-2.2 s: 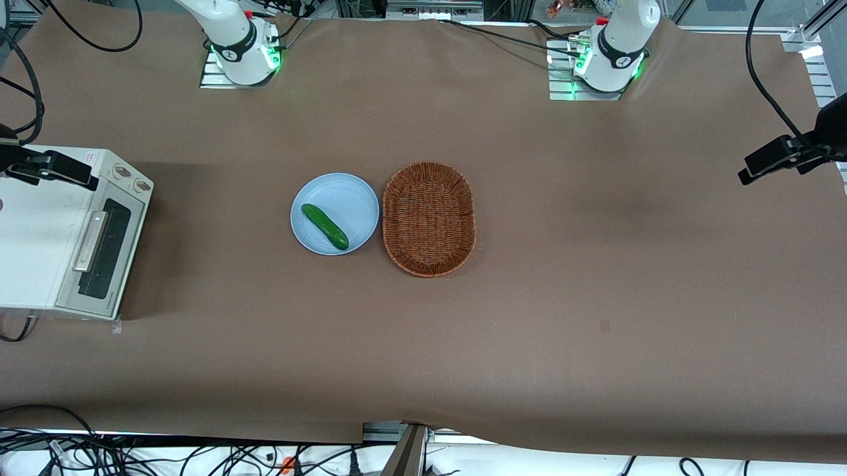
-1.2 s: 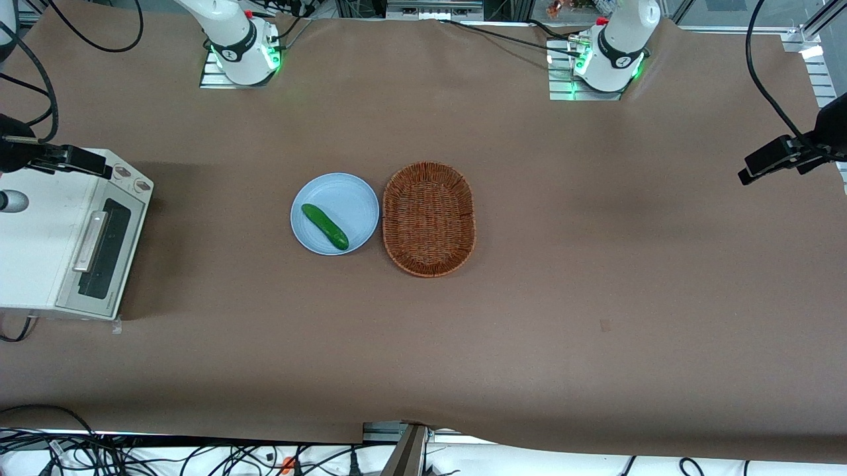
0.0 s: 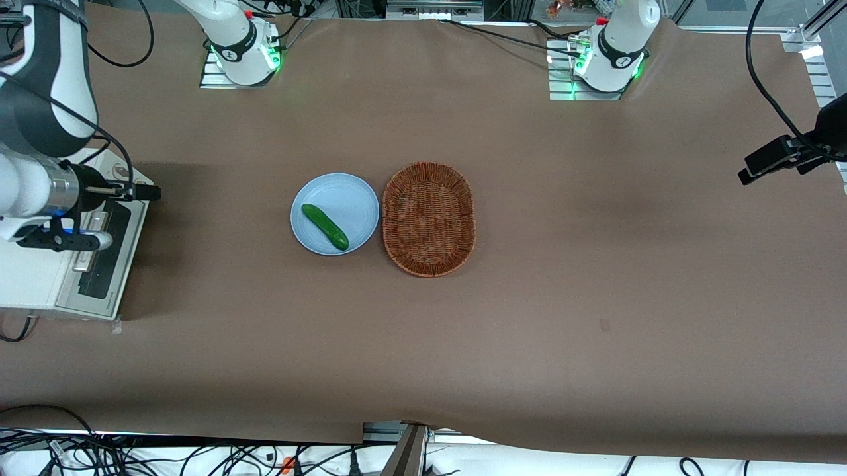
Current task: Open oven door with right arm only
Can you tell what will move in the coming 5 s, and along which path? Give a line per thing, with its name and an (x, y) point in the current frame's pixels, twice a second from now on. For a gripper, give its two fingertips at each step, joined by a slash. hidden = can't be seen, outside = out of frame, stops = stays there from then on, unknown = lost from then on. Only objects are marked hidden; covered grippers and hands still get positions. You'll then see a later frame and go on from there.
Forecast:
toaster oven door: (105, 250) (105, 250) (105, 250) (105, 250) (105, 250) (105, 250) (105, 250) (110, 250) (125, 250) (143, 254) (155, 258)
gripper: (113, 190)/(157, 193) (136, 210)/(159, 210) (139, 217)/(140, 217) (112, 217)/(113, 217) (93, 221)/(94, 221) (90, 225)/(91, 225) (92, 227)/(92, 227) (104, 230)/(104, 230) (130, 236)/(131, 236) (167, 246)/(168, 246) (192, 254)/(192, 254)

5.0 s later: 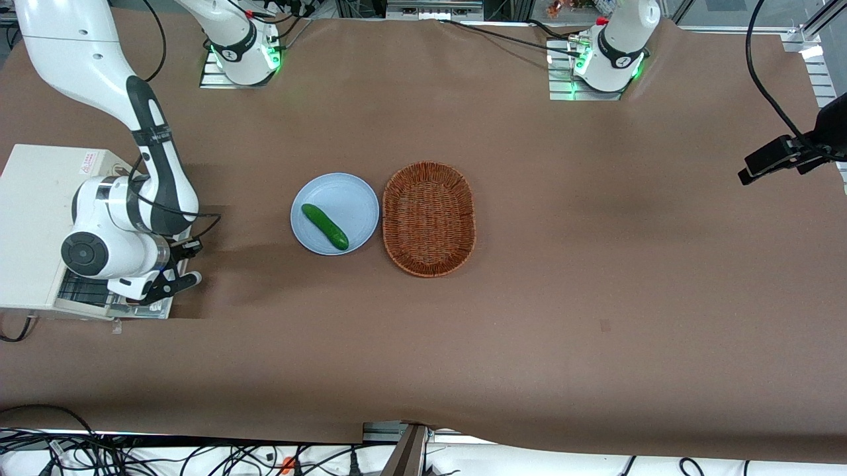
gripper: (191, 254)/(191, 254) (200, 257)/(200, 257) (201, 253)/(202, 253) (206, 251)/(206, 251) (181, 256)/(204, 254) (138, 242)/(178, 236) (102, 223)/(145, 218) (76, 189)/(121, 190) (52, 177)/(102, 178) (50, 172)/(100, 172) (51, 169)/(101, 169)

